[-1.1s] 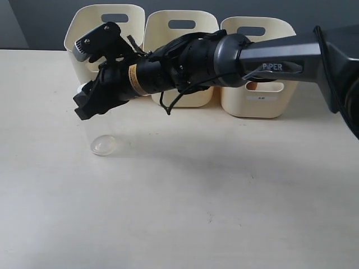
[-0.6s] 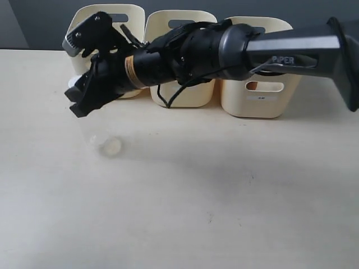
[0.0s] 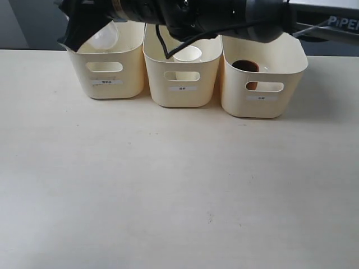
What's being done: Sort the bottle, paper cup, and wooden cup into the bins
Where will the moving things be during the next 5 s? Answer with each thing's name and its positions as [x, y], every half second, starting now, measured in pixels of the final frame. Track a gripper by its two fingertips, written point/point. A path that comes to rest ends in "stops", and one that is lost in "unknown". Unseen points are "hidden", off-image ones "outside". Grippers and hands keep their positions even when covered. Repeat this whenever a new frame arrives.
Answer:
clear plastic bottle: [95, 24] [102, 16] [104, 36] [108, 45] [111, 47] stops
robot's right gripper: [60, 5]/outside outside [88, 17]/[105, 2] [92, 29]/[117, 15] outside outside outside outside outside outside outside

